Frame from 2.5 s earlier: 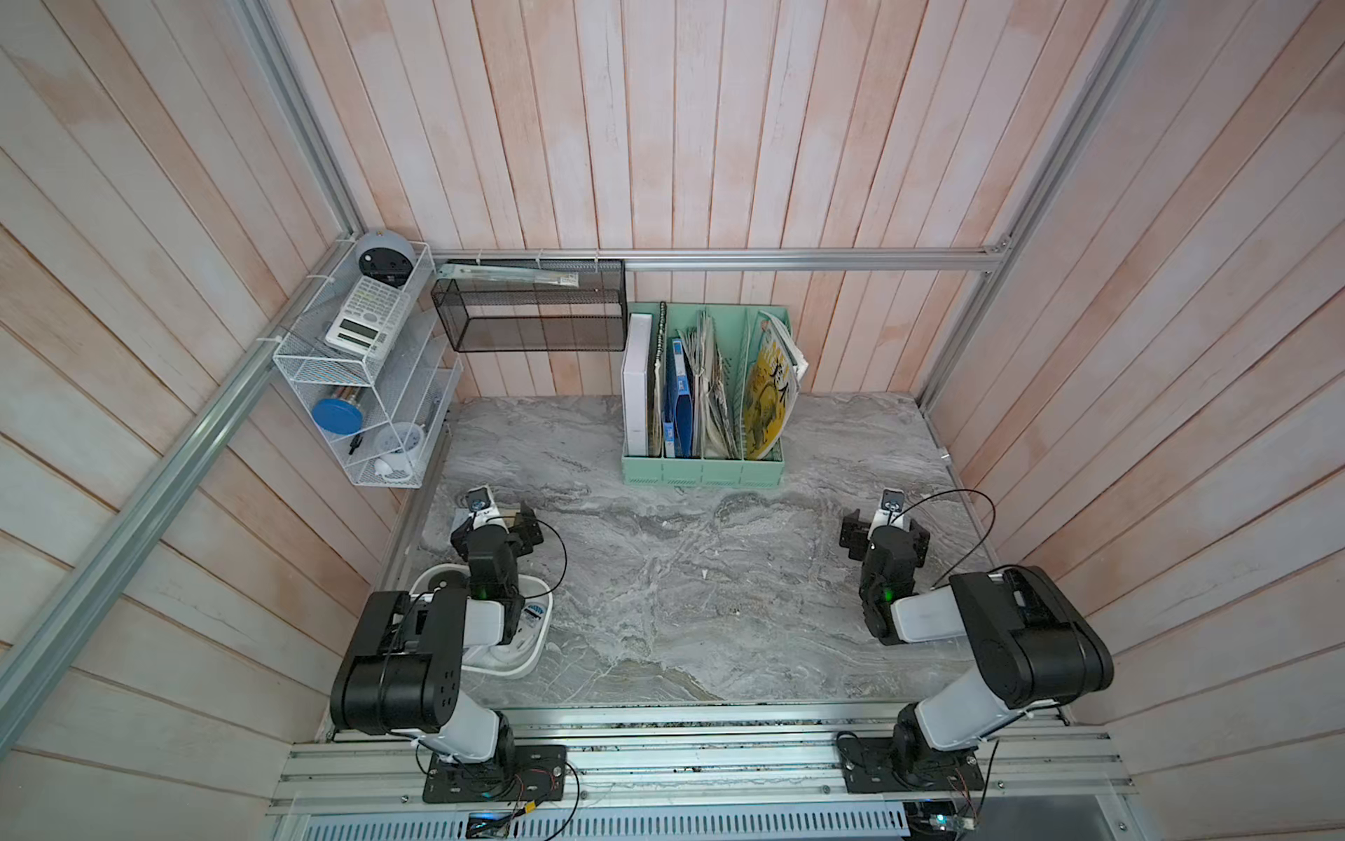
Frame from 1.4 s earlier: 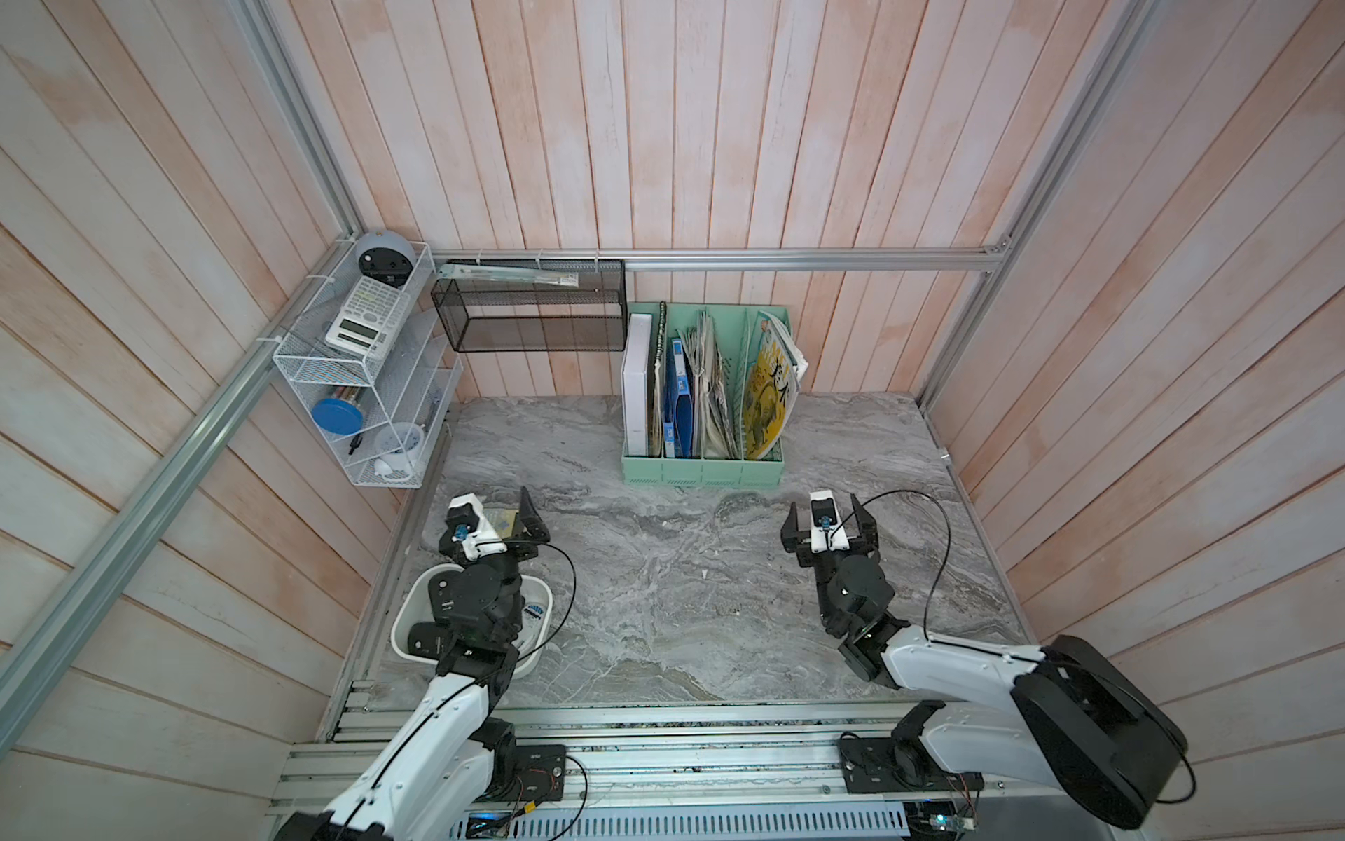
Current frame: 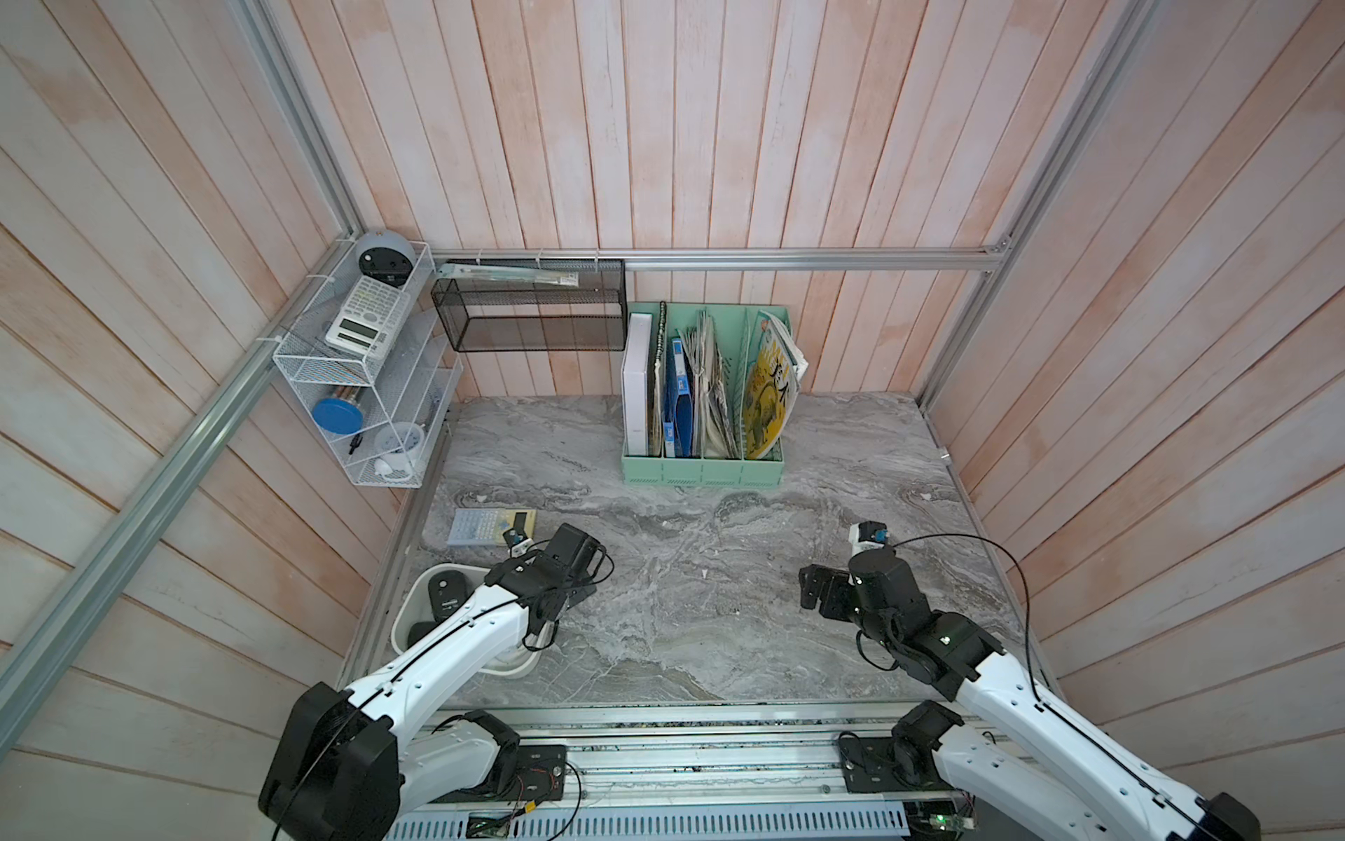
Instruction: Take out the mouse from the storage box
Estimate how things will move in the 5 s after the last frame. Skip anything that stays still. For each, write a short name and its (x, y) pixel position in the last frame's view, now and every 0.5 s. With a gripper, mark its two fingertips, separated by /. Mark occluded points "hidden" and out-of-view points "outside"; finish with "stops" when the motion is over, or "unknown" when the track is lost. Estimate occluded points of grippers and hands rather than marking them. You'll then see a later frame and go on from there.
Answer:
white storage box: (473, 620) (505, 622) (580, 620) (607, 620) (610, 621) (631, 622) (669, 601) (703, 566) (712, 551) stops
black mouse: (448, 595) (480, 595) (542, 597) hidden (581, 599) (606, 599) (642, 582) (679, 551) (689, 536) (689, 536) hidden
dark grey mouse: hidden (507, 601) hidden hidden (625, 602) (648, 603) (681, 584) (716, 551) (729, 538) stops
white mouse: hidden hidden hidden (649, 633) (652, 634) (674, 639) (713, 618) (746, 581) (754, 563) stops
slim black mouse: (431, 639) (466, 641) (546, 647) (569, 643) (572, 644) (592, 646) (633, 628) (669, 590) (677, 572) stops
white mouse with dark markings: hidden hidden (586, 640) (612, 637) (614, 638) (638, 639) (675, 620) (710, 584) (719, 568) stops
robot's left gripper: (523, 610)/(573, 580) (578, 613)/(631, 597) (664, 608)/(717, 602) (569, 573)/(622, 551) (492, 644)/(537, 603) (548, 632)/(591, 598) (603, 617)/(648, 592) (646, 573)/(690, 551) (647, 549)/(690, 527) (613, 538)/(666, 526) (658, 547)/(702, 545)
robot's right gripper: (801, 573)/(852, 582) (796, 572)/(848, 580) (808, 568)/(862, 581) (786, 574)/(839, 583) (702, 593)/(751, 592) (661, 615)/(706, 615) (696, 574)/(733, 585) (733, 533)/(769, 550) (730, 518)/(770, 536) (755, 529)/(800, 542) (778, 563)/(826, 570)

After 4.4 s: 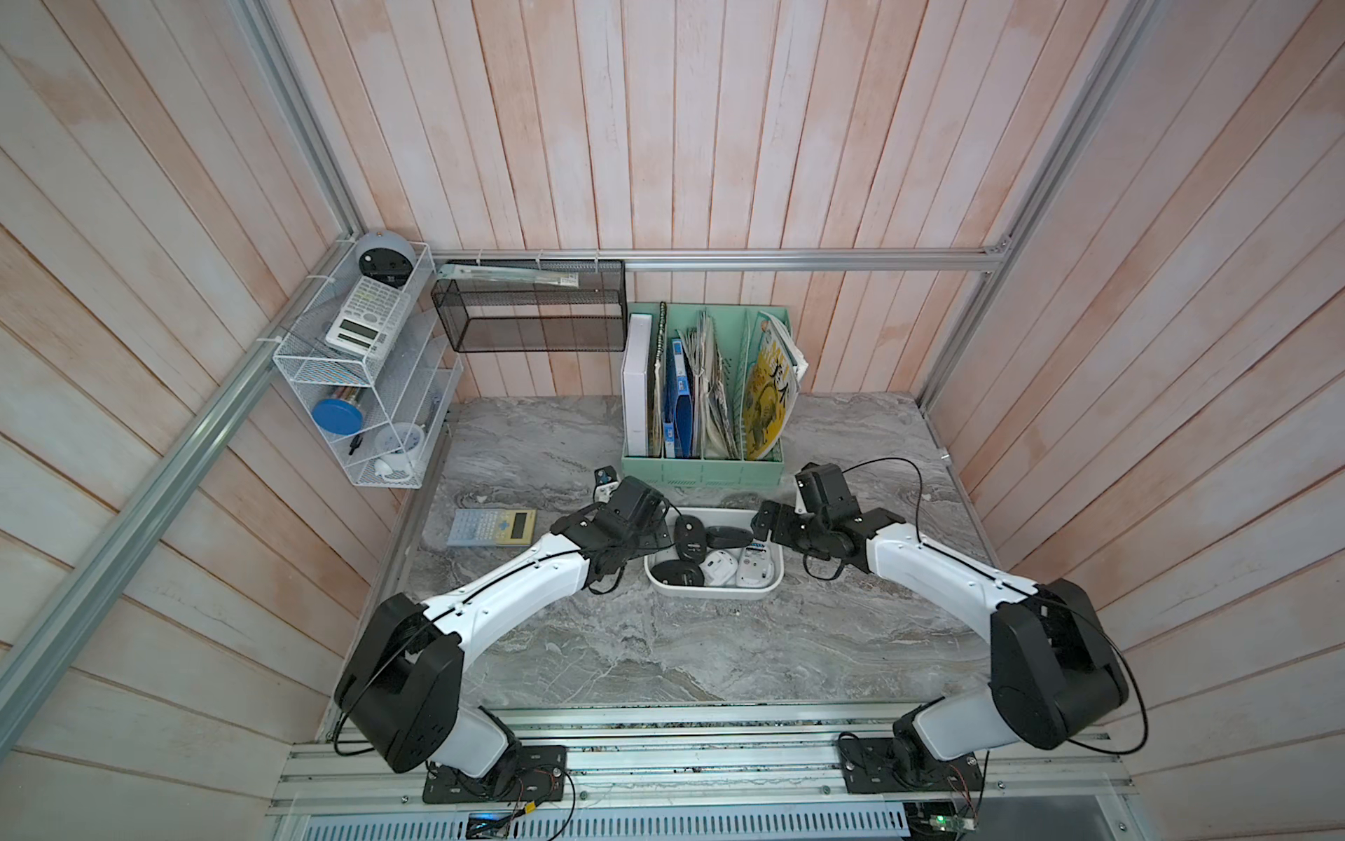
robot's left gripper: (607, 541)/(659, 527) (656, 545)/(700, 543) (667, 547)/(705, 543) (688, 541)/(719, 535) (701, 545)/(726, 538) (710, 547)/(730, 540) (719, 548)/(734, 543) (696, 521)/(712, 518) (605, 520)/(623, 517) (549, 534)/(566, 532) (548, 546)/(563, 546)
robot's right gripper: (752, 523)/(796, 537) (777, 562)/(825, 569) stops

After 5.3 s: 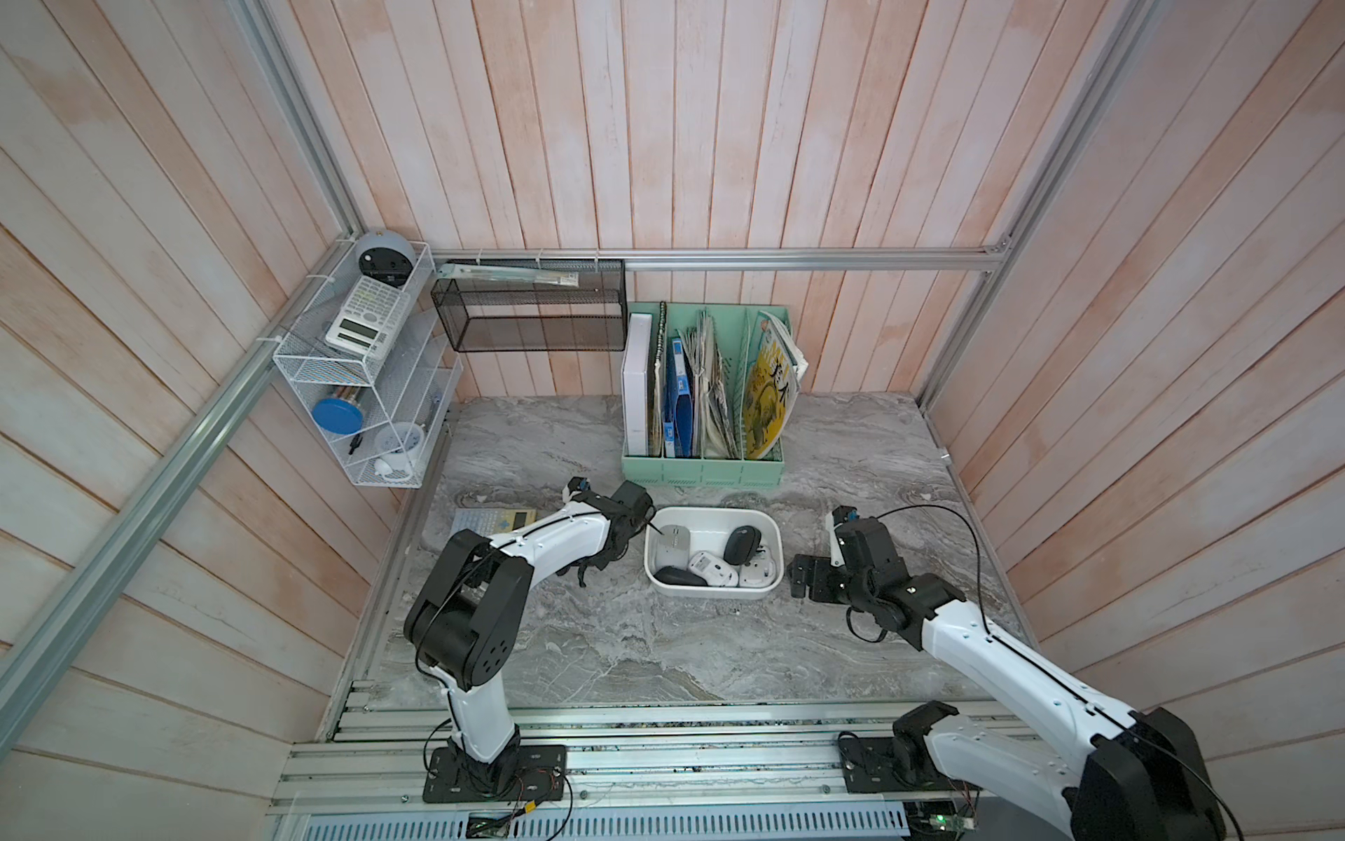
robot's left gripper: (549, 549)/(565, 549) (563, 555)/(580, 557) (572, 554)/(602, 557) (564, 553)/(601, 549) (532, 567)/(584, 548) (526, 570)/(578, 552) stops
robot's right gripper: (788, 570)/(837, 575) (787, 569)/(836, 574) (787, 570)/(837, 574) (772, 568)/(822, 567) (724, 549)/(775, 541) (711, 547)/(759, 538) (714, 546)/(759, 539) (713, 548)/(754, 541) stops

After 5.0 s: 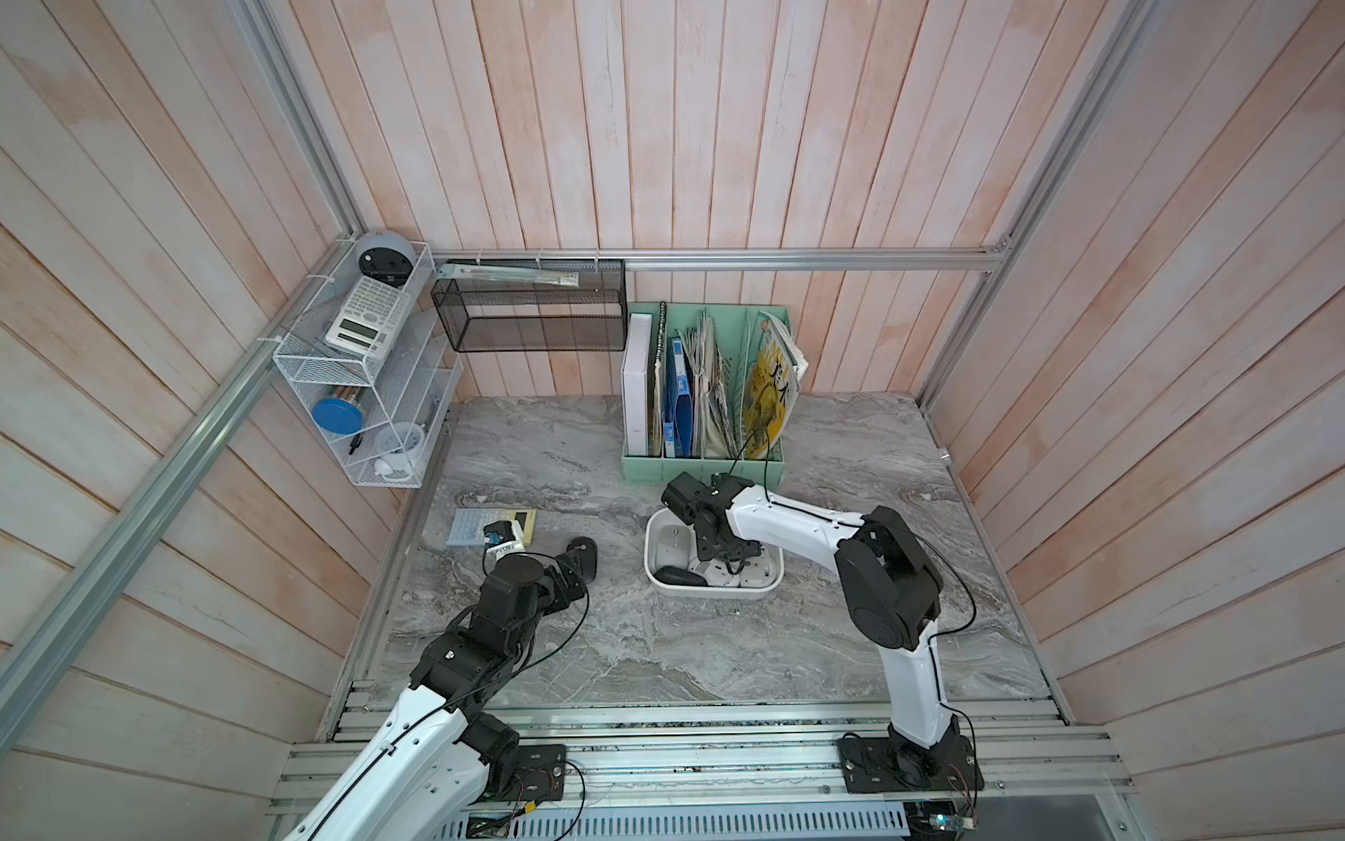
dark grey mouse: (742, 542) hidden hidden hidden hidden hidden hidden hidden (614, 639) stops
robot's left gripper: (523, 573)/(575, 555) (519, 573)/(572, 554) (503, 574)/(557, 553) (481, 580)/(535, 554) (462, 589)/(515, 558) (455, 593)/(507, 561) (450, 596)/(502, 562) (450, 596)/(502, 562) (466, 593)/(519, 561) (573, 558)/(630, 549) (660, 550)/(716, 556)
robot's right gripper: (715, 547)/(748, 544) (714, 544)/(749, 540) (695, 568)/(730, 558) (655, 598)/(689, 581) (625, 634)/(655, 611) (600, 645)/(629, 620) (597, 649)/(626, 624) (594, 654)/(632, 620) (630, 609)/(678, 579) (757, 565)/(809, 561) (823, 566)/(875, 578)

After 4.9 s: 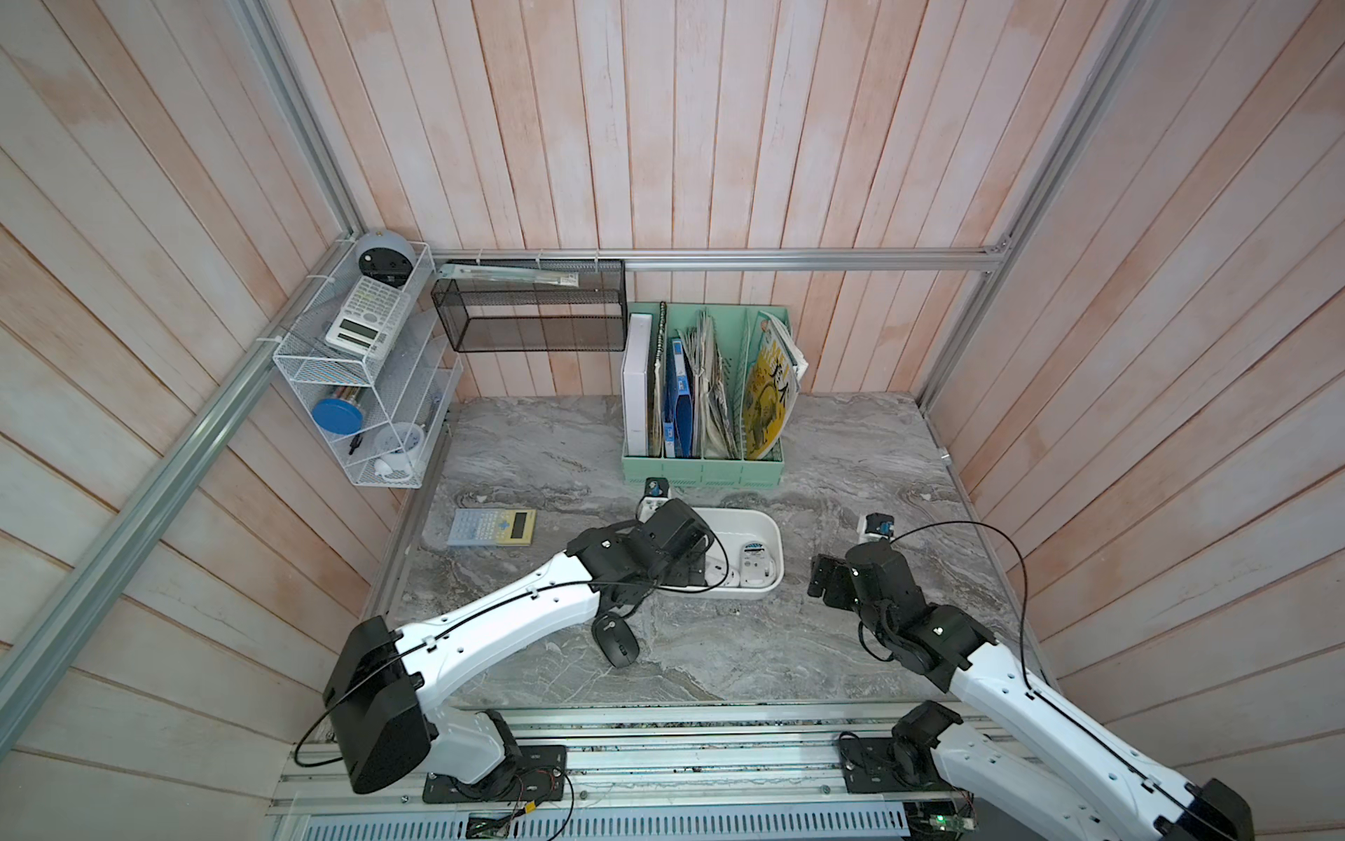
robot's left gripper: (637, 551)/(695, 555) (712, 560)/(756, 568) (716, 558)/(755, 559) (732, 560)/(769, 561) (738, 560)/(767, 561) (730, 556)/(750, 557) (725, 554)/(742, 556) (729, 540)/(747, 543) (718, 541)/(737, 545) (664, 588)/(683, 594) (639, 617)/(657, 624)

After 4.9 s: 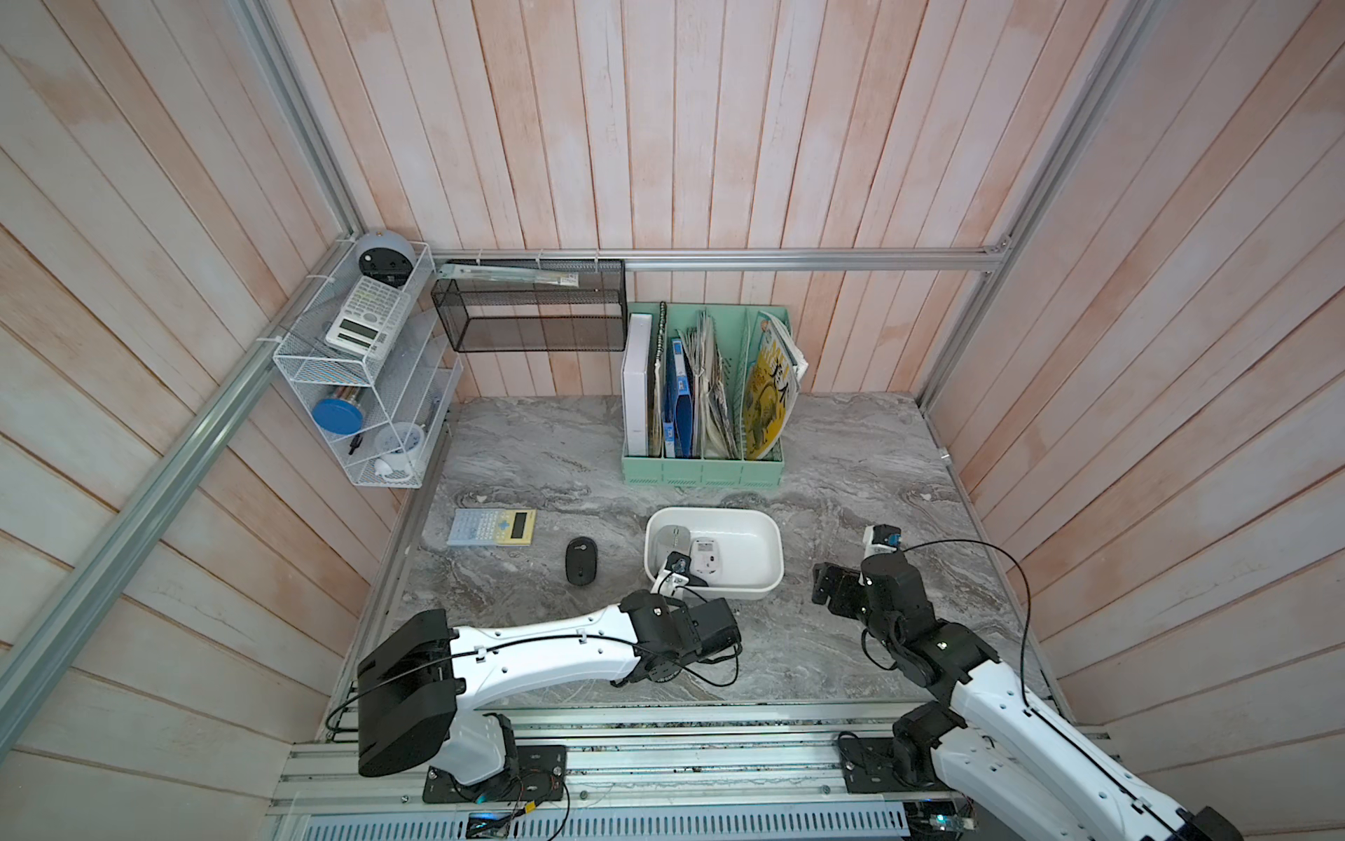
robot's left gripper: (639, 615)/(657, 622) (651, 627)/(668, 636) (658, 631)/(674, 641) (668, 636)/(692, 653) (670, 635)/(701, 656) (657, 610)/(706, 625) (570, 574)/(621, 561) (549, 582)/(601, 568) (541, 572)/(593, 559) stops
robot's right gripper: (815, 567)/(864, 579) (817, 565)/(866, 577) (818, 565)/(867, 578) (818, 565)/(867, 577) (819, 564)/(868, 577) (815, 568)/(864, 580) (773, 558)/(821, 563) (725, 549)/(772, 549) (691, 551)/(735, 550) (690, 561)/(728, 559) (692, 560)/(723, 559)

